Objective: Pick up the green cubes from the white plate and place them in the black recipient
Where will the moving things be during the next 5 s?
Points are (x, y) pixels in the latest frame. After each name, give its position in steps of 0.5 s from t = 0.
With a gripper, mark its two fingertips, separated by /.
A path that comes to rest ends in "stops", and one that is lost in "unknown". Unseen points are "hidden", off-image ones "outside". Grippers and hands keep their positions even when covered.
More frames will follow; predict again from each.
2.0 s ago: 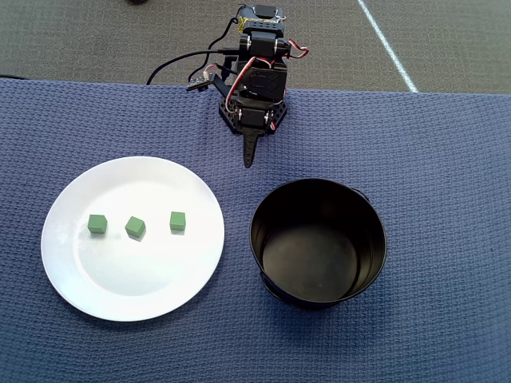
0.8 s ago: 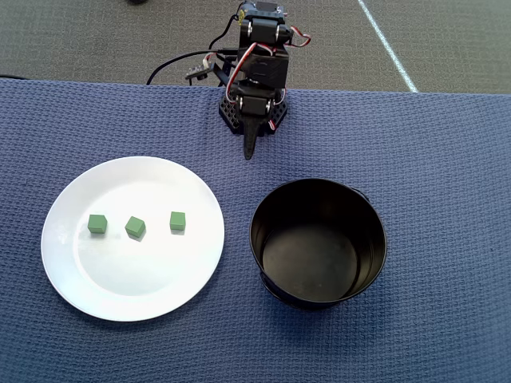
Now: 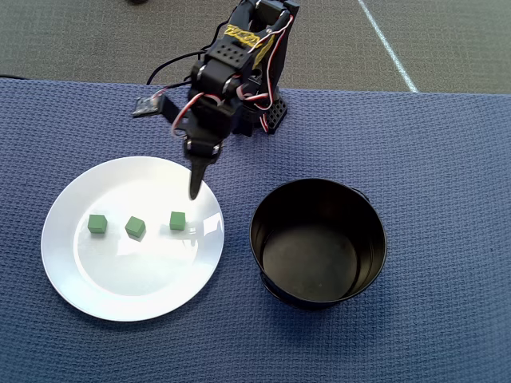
green cube: (177, 221) (177, 221) (177, 221) (177, 221) (177, 222) (184, 198) (219, 212) (262, 237) (304, 262) stops
gripper: (196, 175)/(193, 194) (175, 194)/(171, 218) (173, 208)/(169, 229) (179, 217)/(177, 233) (179, 219)/(179, 221) (175, 196)/(174, 199) (261, 200)/(261, 202) (298, 228)/(303, 245) (240, 215)/(241, 242) (163, 222)/(154, 250) (143, 209)/(130, 233)

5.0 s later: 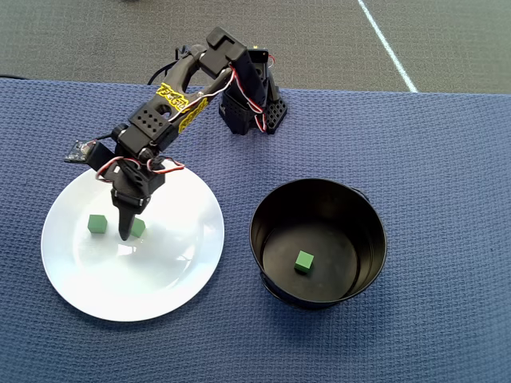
green cube: (304, 262) (304, 262) (304, 262) (304, 262) (305, 262) (308, 264) (312, 266) stops
green cube: (135, 227) (136, 227) (137, 224) (140, 215) (158, 195) (211, 212) (263, 229) (304, 239) stops
gripper: (143, 209)/(130, 233) (140, 215)/(130, 236) (138, 217)/(136, 220) (134, 216)/(132, 219) (168, 186)/(166, 188) (270, 208)/(270, 210) (293, 221)/(297, 232) (263, 199)/(263, 200) (162, 196)/(162, 196) (118, 200)/(114, 208) (107, 209)/(104, 227)

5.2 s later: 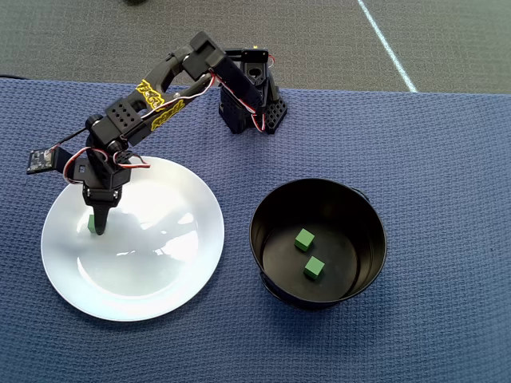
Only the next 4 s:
green cube: (97, 223) (97, 223) (97, 220) (97, 217) (161, 210) (242, 203) (280, 216) (289, 242) (296, 263)
gripper: (101, 207)/(99, 225) (96, 211)/(93, 226) (97, 213)/(95, 227) (93, 215)/(92, 218) (108, 191)/(107, 193) (236, 201)/(236, 202) (282, 203)/(283, 208) (275, 191)/(276, 196) (255, 166)/(255, 166)

